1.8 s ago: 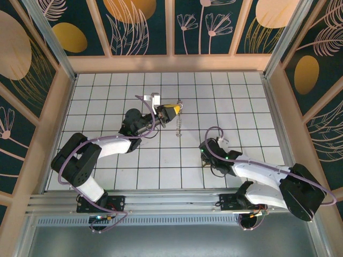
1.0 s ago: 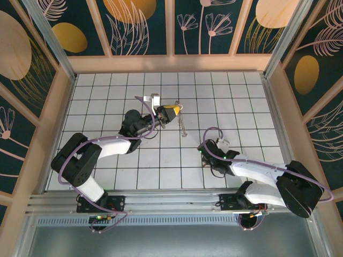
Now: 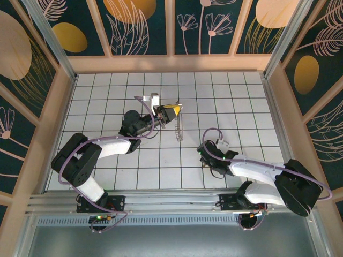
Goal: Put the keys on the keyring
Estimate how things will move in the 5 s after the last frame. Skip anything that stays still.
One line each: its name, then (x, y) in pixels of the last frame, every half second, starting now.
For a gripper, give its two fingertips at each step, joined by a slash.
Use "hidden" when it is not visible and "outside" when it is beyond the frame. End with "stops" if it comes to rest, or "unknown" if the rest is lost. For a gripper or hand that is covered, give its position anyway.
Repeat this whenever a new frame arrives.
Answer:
large metal keyring: (179, 122) (180, 121) (181, 121) (185, 120) (190, 119) (192, 120) (190, 123) (189, 123) (189, 123) stops
key with yellow tag: (206, 165) (206, 143) (207, 121) (204, 115) (200, 113) (196, 111) stops
robot's left gripper: (179, 107)/(179, 107) (180, 110)/(180, 110) (180, 109)/(180, 109) (185, 105)/(185, 106) (190, 103)/(190, 103) (190, 108)/(190, 108) (191, 109)/(191, 109) (191, 109)/(191, 109) (190, 109)/(190, 109) stops
robot's right gripper: (210, 156)/(210, 157) (210, 136)/(210, 137) (210, 113)/(210, 113) (205, 107)/(205, 107) (201, 107)/(201, 107) (197, 105)/(197, 105) (194, 104)/(194, 103) (193, 102)/(193, 102) (195, 102)/(195, 102) stops

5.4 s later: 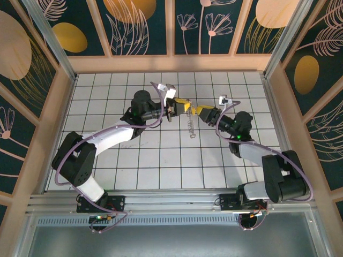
large metal keyring: (191, 120) (189, 117) (188, 115) (189, 115) (191, 115) (190, 115) (188, 114) (185, 110) (186, 110) (192, 112) (192, 112)
robot's right gripper: (198, 108)/(200, 107) (201, 102)/(203, 101) (193, 105)/(195, 103) (193, 107)/(194, 107) (199, 107)/(202, 105) (195, 105)/(198, 103) (193, 106)/(193, 106) (188, 108)/(188, 108) (185, 108)/(188, 107) (200, 102)/(203, 100) (195, 99)/(197, 97)

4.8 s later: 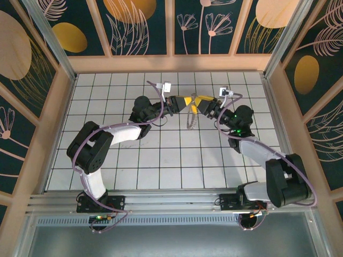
large metal keyring: (192, 111) (192, 112) (191, 114) (190, 114) (189, 114) (189, 113) (187, 112) (184, 109) (182, 109) stops
key with yellow tag: (194, 109) (194, 108) (194, 108) (194, 107) (193, 107) (193, 107) (191, 104) (187, 101) (185, 101) stops
robot's left gripper: (190, 99)/(190, 99) (191, 99)/(191, 99) (191, 99)/(191, 99) (191, 98)/(191, 98) (190, 99)/(190, 99) (190, 99)/(190, 99) (177, 91)/(180, 92) (178, 93)/(180, 95) stops
robot's right gripper: (196, 98)/(199, 97) (194, 98)/(195, 97) (197, 97)/(198, 96) (199, 96)/(200, 95) (194, 98)/(194, 97) (193, 97)/(193, 97) (191, 93)/(191, 93) (185, 90)/(185, 90) (184, 91)/(184, 91) stops

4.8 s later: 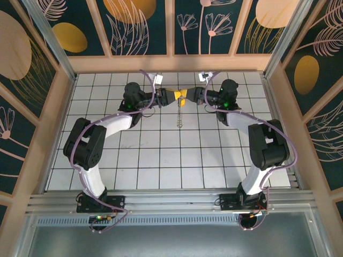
robot's right gripper: (181, 91)/(181, 91) (181, 91)/(181, 91) (181, 90)/(181, 90) (182, 88)/(182, 88) (182, 88)/(182, 88) (192, 93)/(193, 92) (187, 102)/(188, 100) (185, 104)/(185, 104) (184, 107)/(185, 106) (197, 95)/(199, 94) (190, 90)/(192, 89)

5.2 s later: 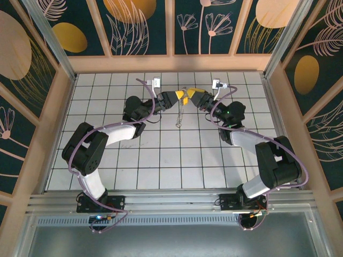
large metal keyring: (182, 108) (182, 108) (183, 108) (182, 104) (180, 101) (179, 99) (177, 100) (175, 98) stops
key with yellow tag: (185, 100) (185, 101) (186, 100) (185, 97) (183, 95) (182, 92) (181, 90) stops
robot's left gripper: (183, 93)/(183, 93) (183, 93)/(183, 93) (183, 93)/(183, 93) (183, 93)/(183, 93) (176, 90)/(178, 91) (172, 81)/(176, 84) (173, 81)/(176, 83) (175, 81)/(177, 81) stops
robot's right gripper: (189, 90)/(190, 89) (187, 91)/(188, 90) (187, 89)/(187, 89) (186, 90)/(186, 90) (188, 88)/(188, 88) (180, 81)/(180, 81) (181, 80)/(181, 80) stops

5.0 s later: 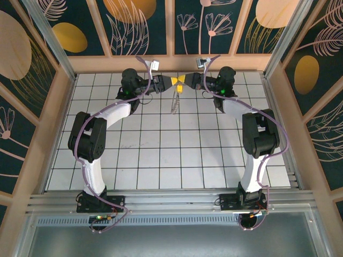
large metal keyring: (176, 97) (176, 99) (176, 99) (176, 101) (180, 103) (181, 102) (179, 102) (177, 103) (176, 103) (177, 104) (178, 105)
key with yellow tag: (180, 88) (179, 88) (181, 89) (180, 91) (182, 94) (183, 97) (182, 98) (179, 99) (177, 100) (179, 100) (180, 99)
robot's left gripper: (176, 79)/(177, 80) (177, 80)/(177, 81) (177, 82)/(177, 82) (177, 85)/(177, 85) (180, 86)/(180, 86) (181, 87)/(181, 87) stops
robot's right gripper: (179, 78)/(179, 78) (179, 78)/(179, 78) (180, 78)/(180, 78) (193, 88)/(194, 88) (188, 93)/(188, 92) (185, 94)/(185, 94) (185, 97)/(185, 97) (180, 98)/(180, 98) (178, 98)/(178, 98) (176, 98)/(176, 98) (187, 102)/(188, 101)

